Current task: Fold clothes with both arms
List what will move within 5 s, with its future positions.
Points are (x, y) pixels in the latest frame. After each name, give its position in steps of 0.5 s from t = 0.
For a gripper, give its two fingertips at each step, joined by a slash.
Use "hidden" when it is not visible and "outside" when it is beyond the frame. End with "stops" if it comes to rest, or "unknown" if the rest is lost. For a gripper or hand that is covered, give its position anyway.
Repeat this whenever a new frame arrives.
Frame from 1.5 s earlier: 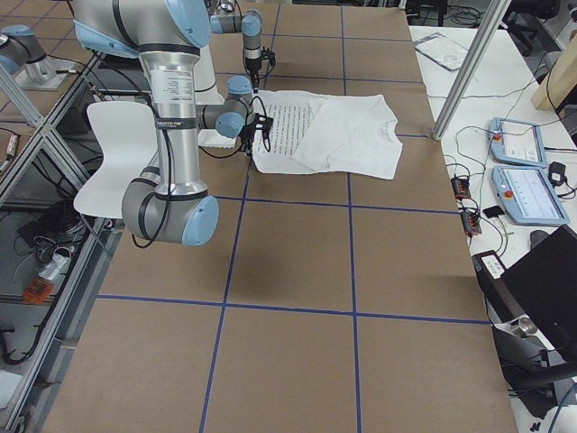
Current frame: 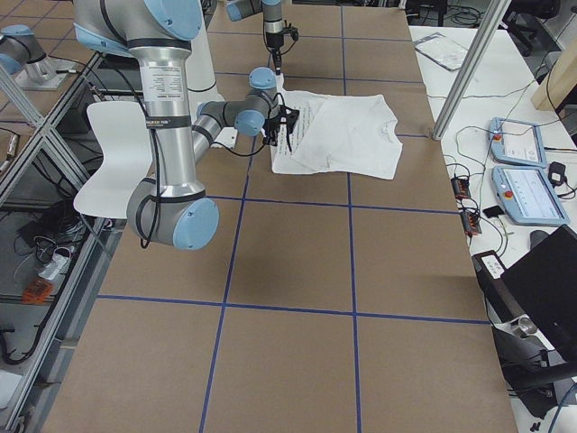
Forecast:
white T-shirt: (334, 133) (340, 134) (345, 135) (350, 135) (352, 135) (354, 134) stops
robot's left gripper: (278, 76)/(278, 76) (301, 67)/(301, 67) (321, 69)/(321, 69) (340, 68)/(340, 69) (354, 70)/(354, 70) (357, 70)/(357, 70) (361, 73)/(362, 73) (364, 77)/(365, 77) (366, 78)/(366, 78) (371, 81)/(371, 81) (374, 82)/(374, 82)
robot's right gripper: (275, 145)/(275, 145) (303, 137)/(302, 138) (324, 133)/(323, 134) (345, 137)/(345, 138) (364, 143)/(364, 144) (370, 140)/(370, 141) (372, 147)/(372, 148) (373, 149)/(372, 150) (376, 150)/(375, 151) (379, 155)/(379, 156) (381, 158)/(380, 159)

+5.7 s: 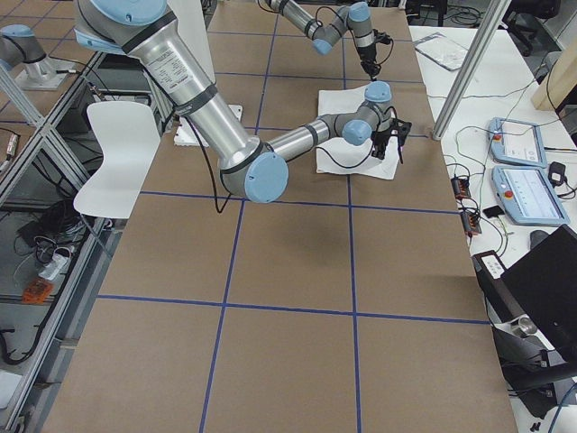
white T-shirt: (357, 134) (357, 134) (357, 134) (357, 134) (357, 134) (357, 134) (354, 136) (335, 147) (316, 158) (295, 163) (274, 167)
robot's left gripper: (373, 83)/(374, 84) (373, 82)/(376, 84) (370, 77)/(381, 82) (370, 74)/(380, 79) (370, 74)/(380, 79) (370, 74)/(380, 78) (370, 74)/(380, 78) (369, 72)/(380, 77) (367, 69)/(377, 73) (365, 67)/(375, 71) (357, 74)/(366, 78)
robot's right gripper: (382, 158)/(381, 159) (383, 155)/(380, 162) (378, 149)/(371, 167) (342, 151)/(336, 169) (324, 159)/(318, 176) (322, 164)/(317, 176) (319, 169)/(319, 169) (306, 166)/(306, 166) (259, 163)/(259, 163) (210, 159)/(210, 159) (205, 149)/(204, 155)

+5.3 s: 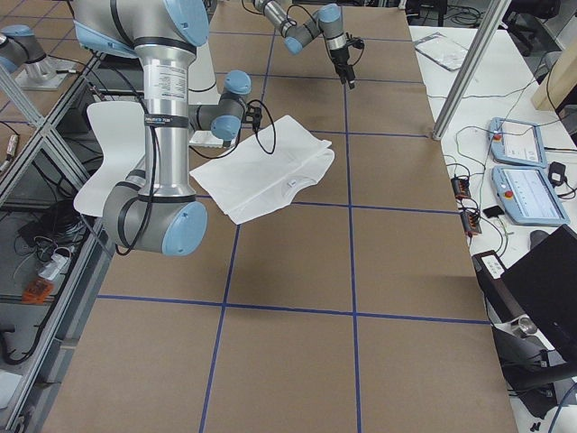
white T-shirt: (262, 170) (262, 170) (262, 170) (262, 170) (262, 170) (262, 170) (283, 158) (304, 146) (322, 137) (331, 137) (335, 137)
robot's left gripper: (345, 84)/(353, 89) (306, 104)/(313, 110) (283, 116)/(289, 122) (279, 118)/(285, 125) (283, 119)/(288, 124) (287, 120)/(289, 122) (297, 113)/(297, 113) (327, 100)/(327, 100) (361, 99)/(361, 99) (380, 107)/(381, 107) (387, 102)/(388, 103)
robot's right gripper: (226, 131)/(225, 146) (266, 113)/(262, 134) (277, 111)/(273, 133) (278, 110)/(274, 132) (279, 111)/(275, 133) (279, 112)/(275, 133) (281, 113)/(276, 135) (284, 114)/(280, 135) (288, 116)/(284, 137) stops

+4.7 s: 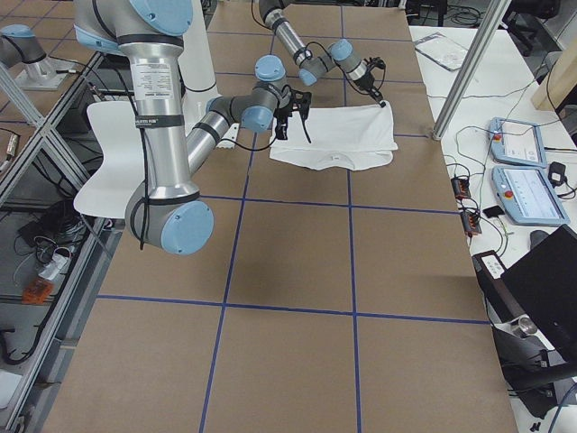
robot's left gripper: (383, 106)/(383, 107) (388, 97)/(392, 100) (381, 85)/(387, 90) (361, 72)/(365, 77) (342, 61)/(345, 64) (340, 61)/(343, 65) stops
robot's right gripper: (290, 118)/(286, 139) (294, 116)/(290, 137) (299, 120)/(295, 140) (297, 117)/(295, 134) (288, 125)/(292, 138) (283, 128)/(289, 139) (280, 133)/(285, 144) (280, 137)/(285, 147) (279, 139)/(284, 149) stops

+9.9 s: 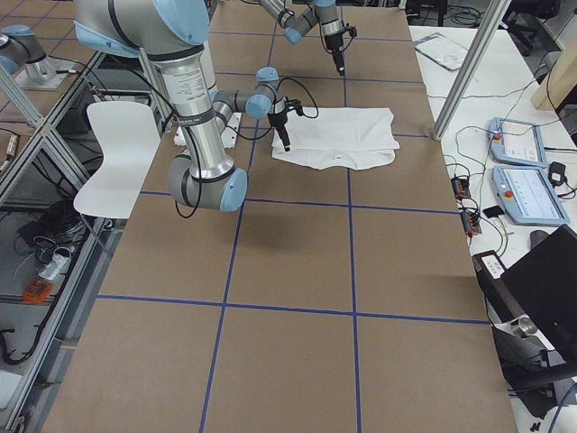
robot's right gripper: (282, 140)/(288, 151) (282, 141)/(288, 152) (285, 144)/(291, 155) (286, 153)/(291, 165) (284, 158)/(289, 170) (297, 143)/(303, 154) (307, 135)/(312, 147) (307, 141)/(313, 152) (305, 144)/(311, 154) (303, 146)/(309, 157) (303, 159)/(309, 171)

